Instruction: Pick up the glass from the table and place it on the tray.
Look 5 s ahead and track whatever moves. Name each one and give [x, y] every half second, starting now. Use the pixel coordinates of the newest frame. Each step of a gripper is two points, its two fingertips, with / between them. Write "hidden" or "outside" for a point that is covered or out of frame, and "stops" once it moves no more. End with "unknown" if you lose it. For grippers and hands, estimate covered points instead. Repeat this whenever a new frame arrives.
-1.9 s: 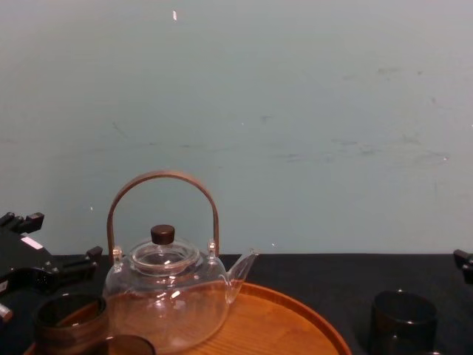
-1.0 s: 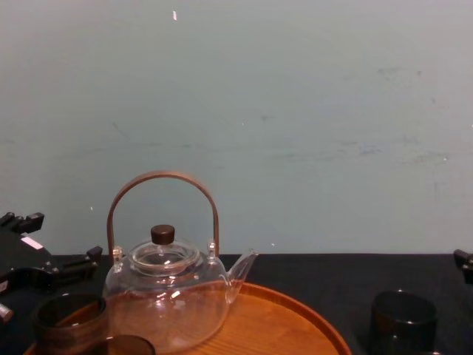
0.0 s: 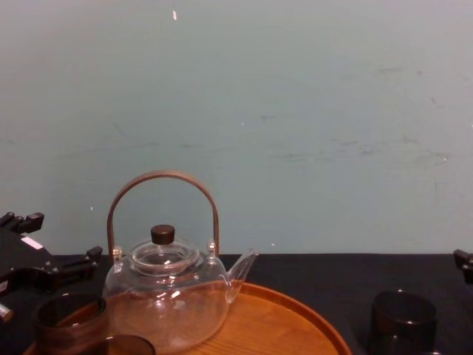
right gripper: [457, 257]/[472, 229] [459, 254]/[472, 226] [463, 256]/[472, 228] [462, 295]/[472, 262] [449, 337]/[472, 298] outside outside outside outside outside outside

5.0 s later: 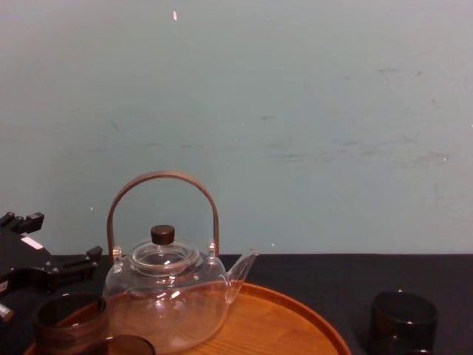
dark tinted glass: [421, 353] [420, 353] [420, 353] [404, 351] [346, 349] [305, 345] [275, 342] [262, 344] [252, 347] [247, 351] [245, 353]
right gripper: outside outside outside outside outside outside [247, 354]/[281, 346] [234, 354]/[269, 350] [225, 354]/[259, 353] [221, 354]/[256, 353] [224, 354]/[260, 349]

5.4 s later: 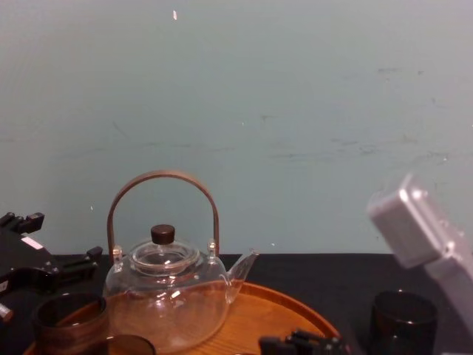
right gripper: [225, 354]/[262, 346] [269, 354]/[305, 321] [378, 354]/[409, 326] outside [435, 338]/[472, 305] [405, 338]/[442, 305] [381, 334]/[419, 303] [374, 330]/[414, 300] [373, 330]/[412, 300] [373, 334]/[412, 304] [373, 339]/[412, 310]

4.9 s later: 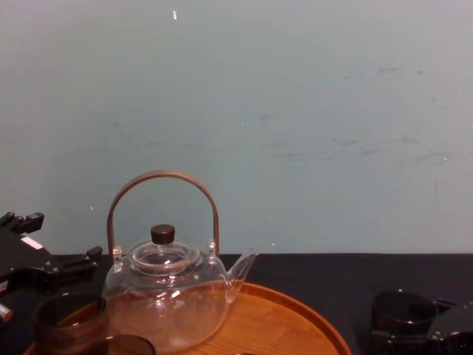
dark tinted glass: [403, 325] [403, 325] [404, 324] [401, 314] [365, 297] [314, 284] [294, 307] [287, 320] [286, 326] stops
right gripper: [373, 339]/[412, 310] [374, 339]/[411, 310] [375, 337]/[411, 309] [372, 325]/[410, 298] [335, 307]/[372, 276] [284, 295]/[321, 263] [264, 322]/[301, 287] [259, 338]/[295, 302] [260, 338]/[297, 300] [302, 324]/[339, 286] [371, 303]/[409, 267]

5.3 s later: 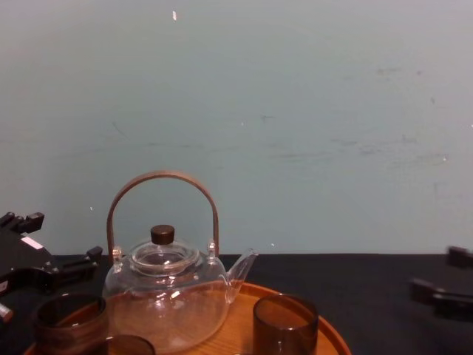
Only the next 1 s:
right gripper: [412, 290]/[450, 256] [438, 294]/[463, 260] [459, 298]/[472, 264]

